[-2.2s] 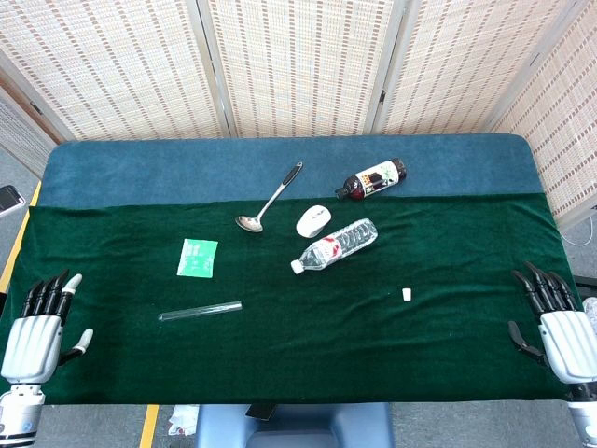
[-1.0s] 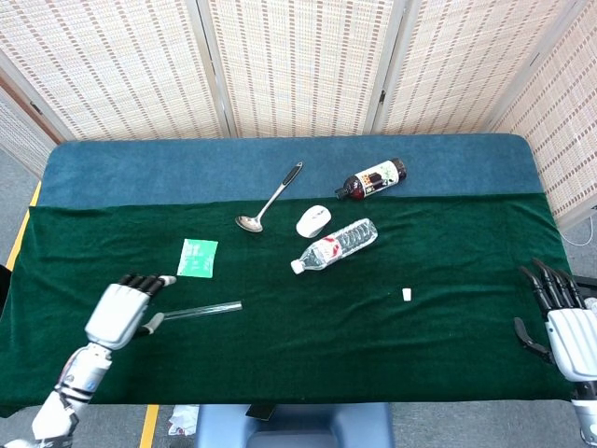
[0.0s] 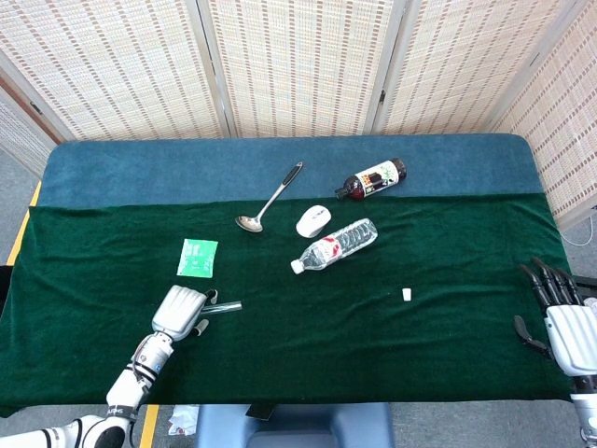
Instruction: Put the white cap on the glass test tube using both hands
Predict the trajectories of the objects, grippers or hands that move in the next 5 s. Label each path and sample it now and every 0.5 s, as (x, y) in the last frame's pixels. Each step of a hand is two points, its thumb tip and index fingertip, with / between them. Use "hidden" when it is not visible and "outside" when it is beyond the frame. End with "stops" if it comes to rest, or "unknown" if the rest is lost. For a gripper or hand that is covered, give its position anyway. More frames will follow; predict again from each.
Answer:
left robot hand: (206, 321)/(214, 301) (206, 320)/(210, 304) (205, 322)/(209, 307) (204, 323)/(207, 310) (206, 321)/(208, 310) (208, 322)/(210, 310) (209, 322)/(211, 310) (207, 323)/(208, 312) (206, 325)/(208, 313) stops
right robot hand: (517, 317)/(522, 266) (517, 319)/(521, 267) (516, 319)/(521, 268) (514, 318)/(519, 268) (513, 318)/(518, 268) (500, 315)/(498, 270) (478, 312)/(467, 275) (443, 307)/(428, 284) (426, 304)/(414, 283) (421, 308)/(408, 290) (426, 316)/(409, 298)

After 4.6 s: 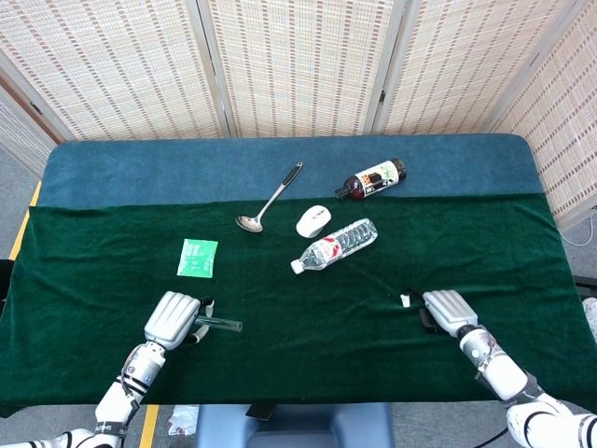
right robot hand: (421, 310)/(407, 292) (427, 318)/(410, 300) (434, 310)/(418, 287) (434, 305)/(425, 275) (413, 323)/(423, 280) (426, 319)/(419, 284) (419, 314)/(411, 285) (413, 312)/(407, 292) (411, 312)/(405, 294) (410, 310)/(403, 293) (403, 306)/(397, 289)

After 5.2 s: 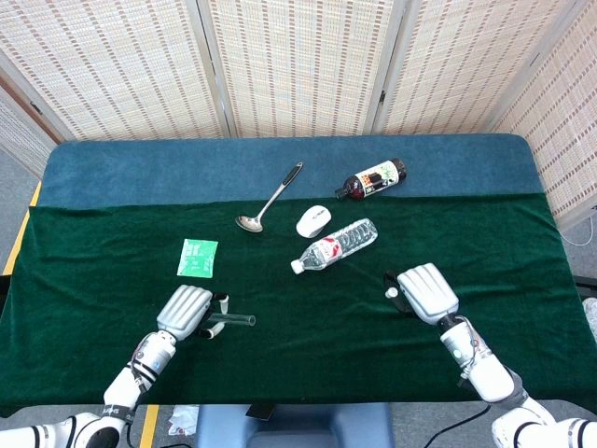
glass test tube: (212, 317) (234, 318) (253, 324) (260, 325) (261, 325) (262, 327) (263, 328) (262, 327) (255, 322) (251, 317) (249, 316)
small white cap: (391, 293) (341, 287) (308, 302) (302, 306) (300, 308) (298, 308) (298, 308) (298, 310) (296, 312) stops
left robot hand: (222, 325)/(224, 312) (246, 324)/(248, 310) (266, 327)/(267, 313) (272, 327)/(273, 313) (274, 328)/(275, 313) (276, 328)/(276, 313) (277, 329)/(278, 313) (277, 328)/(277, 312) (274, 325)/(274, 311) (270, 323)/(270, 309) (269, 322)/(269, 308)
right robot hand: (393, 300)/(388, 283) (343, 294)/(338, 277) (310, 309)/(304, 289) (304, 314)/(297, 295) (303, 315)/(294, 296) (301, 315)/(293, 296) (301, 315)/(292, 297) (301, 316)/(292, 298) (300, 319)/(290, 301) (300, 318)/(288, 301) (298, 317)/(285, 299)

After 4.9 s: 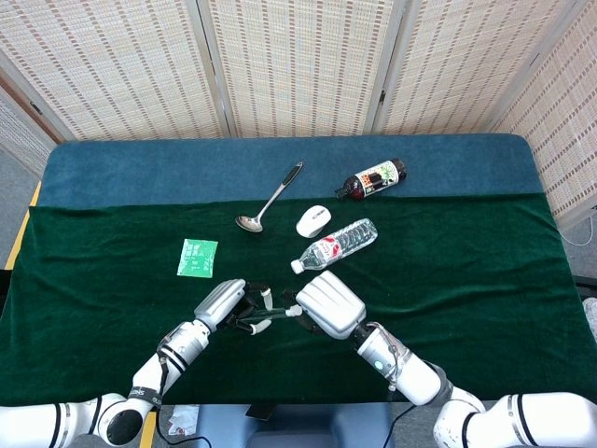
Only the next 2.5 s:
glass test tube: (249, 316) (248, 316) (240, 311) (225, 299) stops
small white cap: (294, 311) (290, 309) (283, 307) (268, 305) stops
left robot hand: (270, 322)/(270, 308) (269, 321)/(268, 308) (257, 315)/(257, 303) (237, 307)/(239, 295) (232, 307)/(237, 290) (217, 297)/(229, 273)
right robot hand: (298, 317)/(285, 300) (297, 315)/(283, 297) (310, 306)/(286, 270) (356, 289)/(332, 249) (382, 285)/(363, 245) (412, 280)/(398, 237)

